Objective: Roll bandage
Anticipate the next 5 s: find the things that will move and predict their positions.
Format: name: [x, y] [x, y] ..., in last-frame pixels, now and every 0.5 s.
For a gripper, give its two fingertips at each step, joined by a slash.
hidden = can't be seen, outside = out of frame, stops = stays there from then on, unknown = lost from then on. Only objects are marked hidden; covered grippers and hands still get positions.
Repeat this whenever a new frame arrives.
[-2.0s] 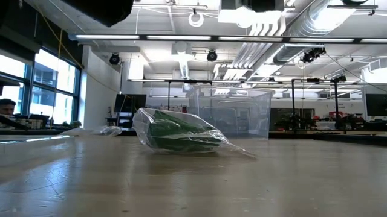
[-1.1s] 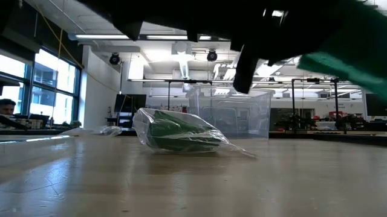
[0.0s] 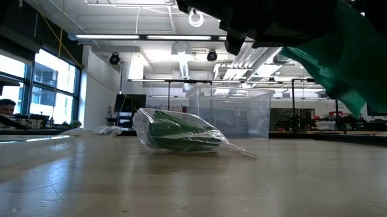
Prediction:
green bandage: [345, 60] [342, 66] [360, 84] [360, 139] [363, 139] stops
clear zip bag: [92, 131] [92, 131] [92, 131] [92, 131] [92, 131] hidden hidden hidden hidden hidden [266, 21]
robot's left gripper: [356, 41]/[356, 41] [334, 55]/[348, 49] [211, 87]/[218, 82] [135, 79]/[147, 79] [118, 88]/[127, 92] [107, 127]/[116, 130] [135, 110]/[135, 110] outside outside outside [197, 22]/[199, 17]
robot's right gripper: outside/[332, 97] [357, 100]/[348, 101] outside outside/[377, 136] outside/[350, 74] [331, 3]/[307, 16] outside/[309, 15] outside outside outside outside

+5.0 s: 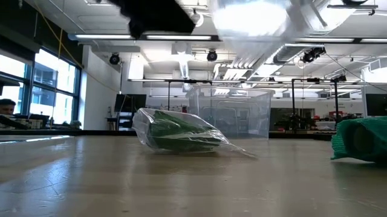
clear zip bag: [266, 21] [284, 39] [293, 41] [294, 42] [294, 42] [295, 42] [297, 42] [298, 44] [292, 51] [290, 49] [277, 41]
robot's left gripper: [197, 22]/[199, 17] outside outside outside outside outside outside outside outside outside outside
robot's right gripper: outside [302, 20]/[302, 20] [304, 18]/[304, 18] [308, 19]/[308, 19] [307, 18]/[307, 18] [308, 18]/[308, 18] [309, 18]/[309, 18] [312, 16]/[309, 18] outside outside outside

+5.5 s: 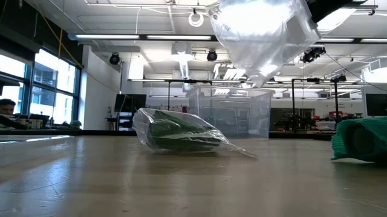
clear zip bag: [264, 33] [272, 36] [281, 38] [290, 37] [287, 34] [282, 35] [282, 28] [282, 40] [279, 40] [273, 42] [267, 43]
robot's right gripper: [313, 21]/[312, 21] outside outside outside outside outside outside outside outside outside/[287, 0] [285, 24]/[284, 25]

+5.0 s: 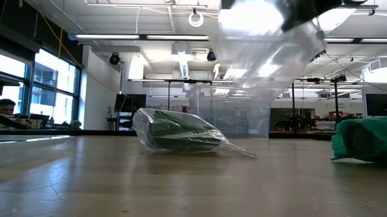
green bandage: [365, 140] [365, 140] [365, 140] [365, 140] [365, 140] [365, 140] [365, 140] [365, 140] [365, 140] [365, 140] [346, 111]
clear zip bag: [267, 43] [302, 78] [277, 77] [272, 72] [270, 78] [268, 86] [272, 93] [269, 107] [260, 107] [265, 110] [267, 109]
robot's left gripper: outside outside [271, 28]/[283, 19] [276, 40]/[288, 31] [276, 36]/[288, 27] [268, 51]/[279, 46] [255, 71]/[267, 69] [247, 87]/[249, 86] [237, 100]/[237, 100] [243, 110]/[243, 110] [245, 109]/[245, 109]
robot's right gripper: [285, 24]/[284, 25] [305, 67]/[305, 67] [287, 64]/[287, 64] [281, 59]/[281, 59] [280, 68]/[280, 68] [276, 70]/[276, 70] [275, 71]/[275, 71] [269, 90]/[269, 90] [323, 47]/[302, 54] outside/[376, 122] outside

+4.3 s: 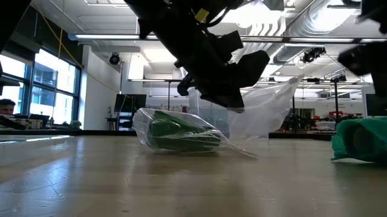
green bandage: [365, 140] [365, 140] [319, 67] [307, 94] [301, 73] [277, 83] [254, 92] [252, 101] [257, 84] [265, 50] [294, 62]
clear zip bag: [264, 110] [266, 110] [269, 108] [233, 108] [249, 112] [238, 103] [226, 95] [216, 98] [226, 84] [249, 57] [289, 72]
bagged dark green bandage: [183, 132] [183, 132] [183, 132] [183, 132] [183, 132] [183, 132] [183, 132] [174, 132] [170, 132] stops
robot's left gripper: [241, 109]/[241, 109] [244, 110]/[244, 110] [251, 105]/[251, 105] [259, 91]/[259, 91] [258, 87]/[258, 87] [261, 84]/[261, 84] [266, 84]/[266, 84] [251, 91]/[251, 91] [252, 87]/[252, 87] [288, 45]/[288, 45] [305, 24]/[305, 24]
robot's right gripper: outside/[381, 92] outside [340, 78]/[337, 78] [320, 95]/[319, 95] [313, 73]/[312, 74] [293, 86]/[293, 86] [261, 92]/[260, 93] [260, 88]/[259, 90] [266, 105]/[266, 105] [271, 45]/[271, 45] [309, 15]/[300, 28]

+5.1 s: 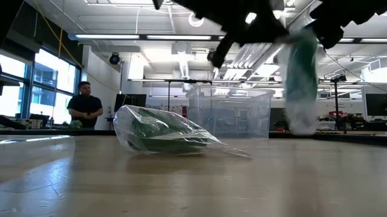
green bandage: [302, 69] [295, 98] [291, 90] [297, 98] [285, 124] [285, 127] [285, 128] [298, 117] [305, 106] [307, 99] [311, 95]
clear zip bag: [300, 80] [289, 83] [288, 74] [295, 77] [288, 98] [290, 99] [291, 100] [299, 91] [303, 82] [304, 77] [305, 76]
robot's left gripper: [296, 38]/[296, 38] [281, 39]/[281, 39] [279, 30]/[279, 30] [277, 33]/[277, 33] [245, 73]/[253, 65] [244, 73]/[254, 63] [244, 73]/[251, 67] [251, 46]/[259, 37] [297, 5]/outside [308, 19]/[325, 8] [314, 20]/[322, 15]
robot's right gripper: [311, 16]/[301, 31] [343, 36]/[323, 41] [319, 70]/[310, 70] [319, 55]/[317, 55] [331, 51]/[331, 51] [369, 48]/[344, 56] [339, 61]/[326, 62] [330, 50]/[330, 50] [327, 30]/[327, 30] [323, 25]/[323, 25] [320, 17]/[320, 17]

